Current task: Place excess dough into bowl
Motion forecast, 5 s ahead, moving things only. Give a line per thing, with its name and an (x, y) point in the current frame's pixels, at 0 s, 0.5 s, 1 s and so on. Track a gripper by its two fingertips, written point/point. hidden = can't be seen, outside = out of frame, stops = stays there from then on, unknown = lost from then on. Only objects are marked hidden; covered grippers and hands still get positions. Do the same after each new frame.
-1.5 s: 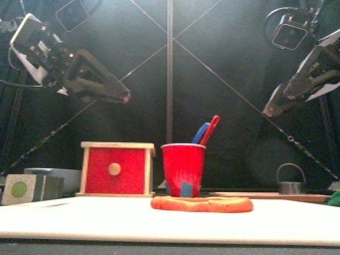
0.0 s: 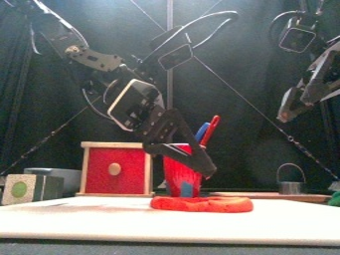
red dough ring: (202, 204) (202, 204) (202, 204) (202, 204) (202, 204) (203, 204) (211, 193) (222, 178) (234, 175) (244, 197) (245, 200)
left gripper: (211, 175)/(215, 171) (213, 185)/(218, 179) (214, 195)/(221, 187) (215, 203)/(223, 194) (214, 203)/(220, 196) (214, 203)/(218, 199) (219, 178)/(222, 175) (225, 147)/(228, 145) (219, 119)/(222, 116) (228, 150)/(232, 147) (237, 182)/(241, 179)
right gripper: (280, 120)/(304, 103) (283, 122)/(307, 105) (285, 125)/(310, 107) (287, 127)/(313, 110) (290, 132)/(316, 115) (290, 134)/(316, 118) (293, 137)/(318, 121) (295, 141)/(321, 124) (296, 141)/(321, 125) (296, 142)/(320, 126) (299, 145)/(323, 130)

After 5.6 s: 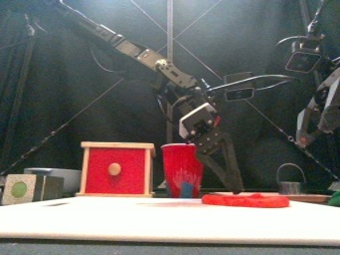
red dough ring: (245, 200) (245, 200) (245, 200) (245, 200) (245, 201) (245, 201) (245, 201) (233, 184) (205, 143) (167, 125) (106, 186)
left gripper: (237, 194)/(241, 192) (220, 194)/(227, 190) (218, 198)/(226, 194) (219, 199)/(226, 196) (220, 200)/(225, 197) (221, 200)/(225, 197) (220, 200)/(223, 198) (212, 177)/(215, 175) (194, 122)/(197, 120) (168, 75)/(171, 72) (117, 65)/(120, 63)
right gripper: (300, 147)/(325, 132) (302, 149)/(328, 134) (305, 152)/(330, 137) (307, 154)/(331, 138) (308, 154)/(332, 139) (309, 155)/(333, 140) stops

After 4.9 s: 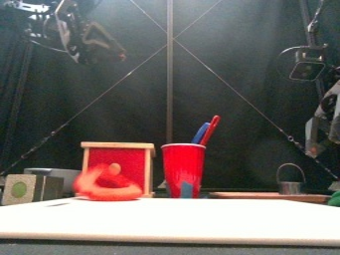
red dough ring: (107, 184) (101, 195) (101, 195) (101, 195) (101, 195) (101, 195) (101, 195) (102, 195) (124, 155) (123, 133) (94, 146)
left gripper: (123, 59)/(125, 56) (97, 90)/(99, 88) (100, 107)/(106, 114) (107, 141)/(111, 150) (103, 161)/(110, 169) (98, 168)/(109, 173) (103, 189)/(112, 186) (111, 197)/(116, 193) (129, 138)/(133, 135) (125, 105)/(129, 102) (100, 122)/(105, 119)
right gripper: (311, 157)/(335, 142) (308, 157)/(331, 142) (308, 157)/(331, 143) (309, 159)/(332, 145) (312, 162)/(335, 148) (312, 163)/(335, 149) stops

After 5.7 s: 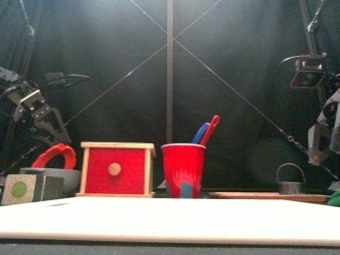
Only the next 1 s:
red dough ring: (54, 164) (50, 168) (45, 171)
left gripper: (65, 146)/(70, 143) (65, 139)/(69, 136) (65, 132)/(69, 130)

